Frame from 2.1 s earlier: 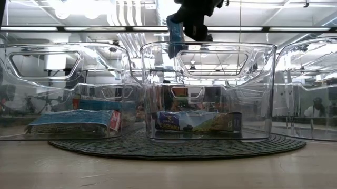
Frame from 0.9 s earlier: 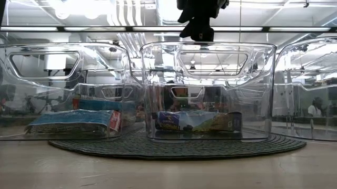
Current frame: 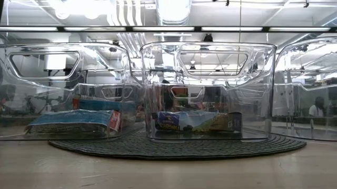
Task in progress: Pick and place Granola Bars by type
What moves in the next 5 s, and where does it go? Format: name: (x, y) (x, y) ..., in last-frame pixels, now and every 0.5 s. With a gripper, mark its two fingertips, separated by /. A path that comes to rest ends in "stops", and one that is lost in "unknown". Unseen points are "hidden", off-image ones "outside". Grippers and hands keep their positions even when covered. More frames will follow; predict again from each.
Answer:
robot's right gripper: outside outside outside outside outside (194, 11)/(201, 21) (177, 18)/(186, 29) (176, 29)/(178, 37) (178, 36)/(175, 40) (177, 39)/(176, 43) (179, 70)/(176, 72)

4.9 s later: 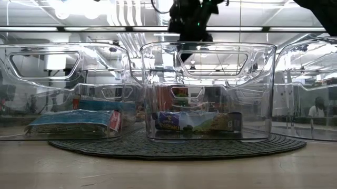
robot's right gripper: (180, 65)/(177, 67) (179, 83)/(177, 84) (174, 101)/(172, 101) (175, 107)/(170, 107) (179, 113)/(173, 113) (178, 118)/(174, 117) (178, 118)/(177, 118) (180, 118)/(180, 118) (180, 116)/(180, 116) (179, 112)/(179, 112) (179, 111)/(179, 111)

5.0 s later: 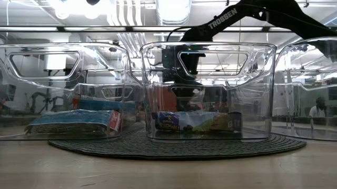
robot's left gripper: outside outside outside outside outside outside outside stops
robot's right gripper: (179, 111)/(179, 111) (182, 111)/(180, 112) (184, 104)/(179, 106) (184, 82)/(179, 88) (197, 89)/(191, 90) (196, 107)/(191, 106) (190, 118)/(186, 117) (193, 124)/(188, 123) (192, 125)/(189, 124) (191, 122)/(189, 122) (187, 98)/(186, 98)

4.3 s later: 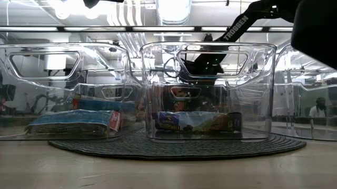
blue and orange granola bar: hidden hidden hidden (182, 56) (210, 29) (245, 38) (270, 80) (285, 121) stops
robot's left gripper: (125, 1)/(125, 1) (124, 1)/(124, 1) outside outside stops
robot's right gripper: (191, 125)/(190, 124) (189, 109)/(188, 109) (184, 78)/(182, 79) (198, 58)/(196, 61) (226, 23)/(224, 27) (265, 43)/(263, 46) (291, 76)/(288, 79) (280, 71)/(274, 80) (239, 41)/(236, 49) outside outside

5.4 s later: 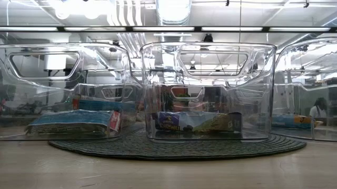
robot's left gripper: outside outside outside (117, 1)/(117, 1) (127, 22)/(127, 22) (135, 41)/(136, 39) (138, 67)/(140, 65) (140, 95)/(142, 94) (142, 111)/(143, 110) (142, 114)/(143, 114) (136, 122)/(137, 123)
robot's right gripper: outside (204, 20)/(204, 20) (194, 46)/(195, 48) (192, 42)/(192, 44) (195, 31)/(195, 32) (195, 28)/(196, 30) stops

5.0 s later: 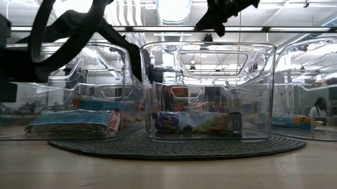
silver-green granola bar: hidden hidden hidden hidden (164, 8) (168, 1) (199, 2) (236, 3) (252, 10) (256, 23) (256, 30)
robot's left gripper: (136, 122)/(137, 123) (137, 120)/(138, 121) (134, 112)/(134, 112) (156, 79)/(157, 78) (165, 24)/(166, 21) outside outside outside (255, 4)/outside (258, 25)/(260, 21) (258, 29)/(259, 25)
robot's right gripper: (195, 27)/(196, 29) (195, 27)/(196, 29) (195, 27)/(196, 29) (197, 23)/(197, 25) (208, 2)/(208, 4) outside outside stops

